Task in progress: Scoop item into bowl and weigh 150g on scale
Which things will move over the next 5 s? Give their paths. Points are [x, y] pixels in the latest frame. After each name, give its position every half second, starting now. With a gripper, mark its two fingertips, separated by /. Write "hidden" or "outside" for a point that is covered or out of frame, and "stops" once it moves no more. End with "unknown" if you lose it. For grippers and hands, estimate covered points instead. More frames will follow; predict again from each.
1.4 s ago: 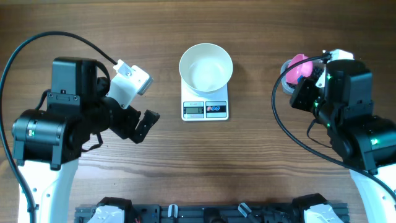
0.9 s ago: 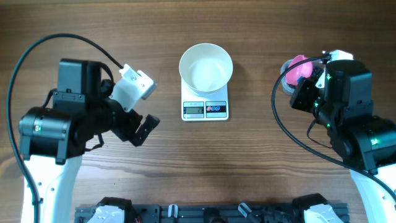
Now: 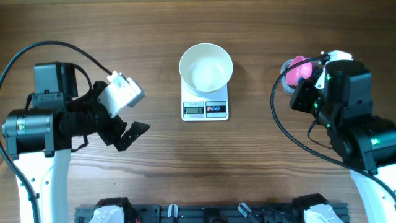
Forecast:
pink scoop with blue handle: [299, 73] [299, 70] [298, 66] [299, 65] [309, 70] [319, 73] [326, 74] hidden [317, 74] [309, 77] [306, 77]
robot's right gripper: [302, 83]/[303, 83] [302, 83]/[303, 83] [299, 80]/[300, 80] [306, 70]/[307, 70] [318, 67]/[319, 67] [320, 67]/[321, 67] [325, 60]/[326, 59] [322, 61]/[323, 61] [316, 71]/[317, 71] [305, 77]/[306, 77] [305, 78]/[305, 78]

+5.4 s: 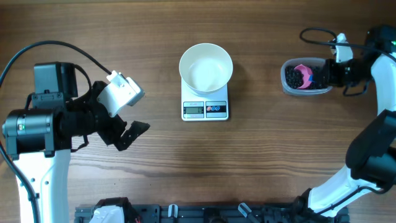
pink scoop with blue handle: [308, 77] [319, 78] [314, 75] [303, 70] [262, 60] [229, 52] [226, 50] [223, 51] [218, 53] [215, 55] hidden
robot's right gripper: [315, 78]/[315, 78] [329, 80]/[330, 80] [328, 76]/[328, 76] [322, 72]/[322, 73] [266, 55]/[266, 55] [238, 55]/[239, 54] [233, 52]/[234, 52] [230, 53]/[230, 53] [227, 55]/[227, 54] [223, 53]/[224, 52] [282, 38]/[283, 38]

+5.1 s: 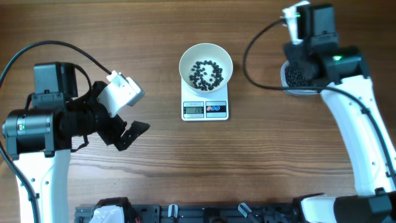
pink scoop with blue handle: hidden [309, 79] hidden hidden [309, 83] [311, 82] [311, 82] [311, 81] [312, 81] [319, 81] [325, 79]
robot's right gripper: [309, 44]/[310, 43] [314, 72]/[315, 71] [318, 70]/[318, 70] [316, 73]/[317, 73] [304, 84]/[304, 83] [301, 85]/[302, 85] [307, 85]/[307, 85] [313, 83]/[313, 84] [316, 83]/[317, 84] [328, 84]/[329, 84] [334, 84]/[335, 85]

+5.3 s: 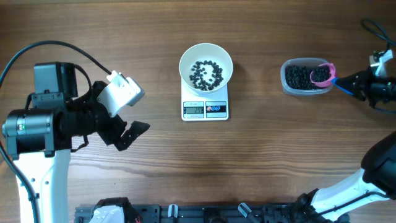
pink scoop with blue handle: [328, 78] [330, 73] [330, 63] [314, 56] [294, 51] [273, 47] [252, 48] [230, 54] [215, 62] [211, 64] [212, 63]
robot's right gripper: [338, 82]/[338, 83] [341, 78]/[341, 78] [341, 70]/[341, 70] [323, 60]/[323, 60] [301, 55]/[301, 55] [284, 55]/[284, 56] [265, 54]/[265, 54] [241, 58]/[241, 59] [223, 65]/[224, 65] [217, 69]/[217, 68] [217, 70]/[218, 69]

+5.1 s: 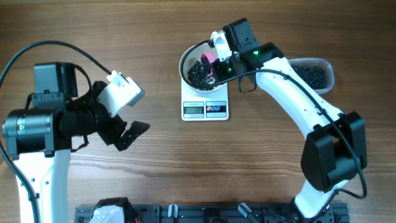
pink scoop with blue handle: [212, 63] [216, 57] [216, 57] [218, 54] [220, 53] [222, 52] hidden hidden hidden [303, 79] [302, 79]
robot's right gripper: [217, 70]/[217, 69] [225, 59]/[226, 59] [222, 67]/[223, 67] [226, 63]/[226, 62] [228, 62]/[229, 61] [228, 57]/[228, 57] [224, 57]/[224, 57] [236, 51]/[237, 50] [331, 62]/[332, 62] [306, 75]/[307, 75] [300, 78]/[300, 78]

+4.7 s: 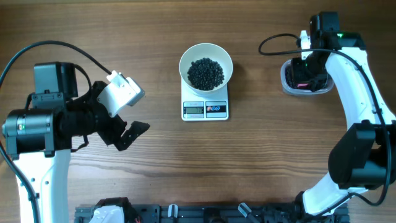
pink scoop with blue handle: [303, 79] [301, 79] [301, 78] [300, 78] [299, 77] [305, 76] [310, 75] [311, 74] [312, 74] [307, 74] [302, 75]
robot's right gripper: [302, 78]/[302, 78] [299, 78]/[299, 78] [305, 78]/[306, 78] [299, 82]/[300, 82] [298, 83]/[299, 83] [306, 88]/[307, 88] [319, 81]/[319, 81] [324, 82]/[325, 82] [319, 82]/[320, 82] [308, 83]/[308, 83] [303, 83]/[304, 83]

